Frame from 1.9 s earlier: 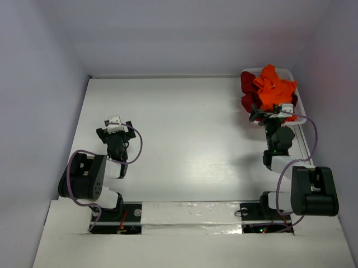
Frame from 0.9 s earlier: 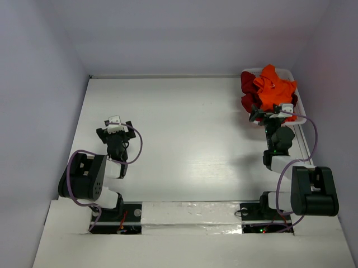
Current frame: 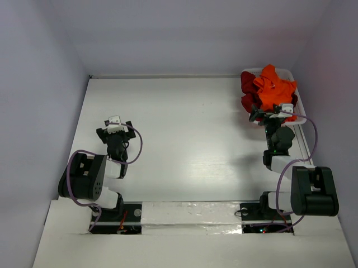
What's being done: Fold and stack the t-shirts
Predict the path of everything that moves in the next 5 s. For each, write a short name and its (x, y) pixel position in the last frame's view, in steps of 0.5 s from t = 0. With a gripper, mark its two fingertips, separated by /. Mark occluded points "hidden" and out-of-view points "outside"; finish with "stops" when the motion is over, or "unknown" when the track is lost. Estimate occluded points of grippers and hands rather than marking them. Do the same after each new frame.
right gripper: (253, 106)/(275, 105) (253, 106)/(275, 105) (253, 106)/(275, 105) (253, 106)/(275, 105) (253, 106)/(275, 105) (254, 104)/(276, 103) (255, 100)/(277, 98) (256, 95)/(279, 94) (253, 93)/(274, 92) (255, 90)/(275, 90) (258, 88)/(278, 90)

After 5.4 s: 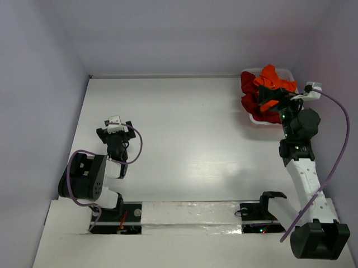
left gripper: (99, 130)/(129, 122) (99, 130)/(129, 122) (99, 130)/(129, 122) (99, 130)/(129, 122) (99, 130)/(129, 122) (99, 129)/(130, 121) (104, 110)/(134, 101) (108, 91)/(139, 81) (114, 82)/(145, 72) (122, 88)/(153, 79) (121, 83)/(152, 74)
right gripper: (260, 87)/(281, 89) (261, 92)/(280, 87) (261, 97)/(280, 85) (260, 100)/(278, 86) (257, 100)/(275, 104) (255, 98)/(268, 105) (253, 96)/(266, 104) (250, 93)/(265, 103) (248, 92)/(264, 102) (249, 92)/(266, 102) (251, 88)/(267, 98)

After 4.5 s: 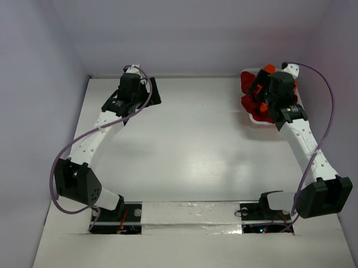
left gripper: (123, 88)/(153, 79) (121, 83)/(152, 74) (119, 78)/(152, 68) (118, 74)/(151, 64) (117, 74)/(150, 63) (126, 73)/(157, 63) (128, 68)/(159, 58) (126, 65)/(158, 55) stops
right gripper: (249, 92)/(266, 102) (251, 88)/(267, 98) (253, 85)/(269, 94) (255, 82)/(270, 91) (255, 84)/(270, 93) (252, 86)/(270, 97) (254, 88)/(271, 98) (249, 93)/(267, 100) (248, 94)/(264, 101) (246, 95)/(262, 103) (246, 96)/(260, 103)

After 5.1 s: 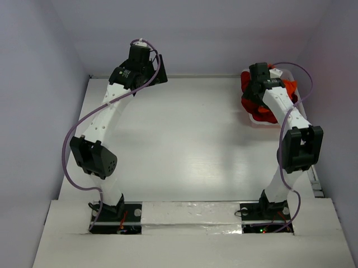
orange t-shirt: (274, 91) (274, 91) (274, 91) (275, 90) (274, 90) (273, 84) (271, 76) (267, 73) (257, 78) (218, 96) (203, 118)
left gripper: (128, 65)/(159, 55) (128, 64)/(160, 54) (128, 63)/(160, 53) (128, 63)/(160, 52) (128, 63)/(160, 52) (130, 66)/(161, 56) (134, 72)/(164, 62) (139, 78)/(167, 69) (143, 80)/(171, 72) (142, 81)/(170, 72) (126, 77)/(159, 64)
right gripper: (246, 97)/(260, 103) (250, 95)/(262, 101) (254, 92)/(264, 99) (258, 90)/(266, 97) (260, 92)/(265, 96) (264, 83)/(268, 86) (270, 66)/(273, 69) (272, 45)/(274, 49) (261, 23)/(264, 29) (229, 49)/(231, 53) (208, 73)/(210, 77)

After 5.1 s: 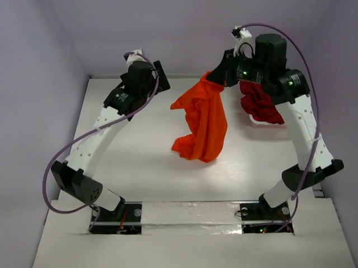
orange t-shirt: (204, 121) (204, 127) (201, 129) (191, 110) (188, 111) (191, 125) (194, 137) stops
left gripper: (123, 76)/(157, 62) (113, 68)/(148, 52) (107, 64)/(143, 46) (104, 70)/(140, 52) (103, 73)/(138, 54) (105, 72)/(140, 53) (108, 70)/(143, 52) (110, 69)/(145, 51) (109, 69)/(144, 50) stops
right gripper: (206, 76)/(209, 80) (209, 83)/(212, 86) (202, 89)/(205, 91) (197, 70)/(200, 73) (190, 73)/(193, 76) (189, 89)/(192, 92) (191, 109)/(195, 110) (188, 109)/(193, 110) (192, 100)/(206, 100) (188, 110)/(202, 109) (183, 119)/(197, 119)

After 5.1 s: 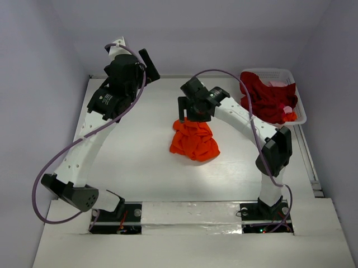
orange t-shirt: (194, 140) (194, 140) (194, 140) (194, 140) (194, 140) (194, 139) (194, 139) (195, 131) (199, 104) (211, 99) (252, 86)
left gripper: (107, 69)/(142, 50) (105, 68)/(141, 49) (104, 67)/(140, 48) (104, 67)/(139, 48) (103, 67)/(137, 48) (103, 67)/(137, 47) (103, 67)/(138, 47) (104, 68)/(139, 49) (111, 74)/(145, 58) (121, 81)/(152, 66) (129, 84)/(158, 71)
right gripper: (182, 122)/(196, 121) (189, 124)/(206, 128) (191, 127)/(207, 131) (191, 130)/(206, 132) (192, 131)/(203, 133) (193, 129)/(201, 130) (195, 124)/(199, 125) (198, 105)/(201, 106) (210, 59)/(213, 62) (222, 54)/(225, 58) (275, 25)/(279, 30)

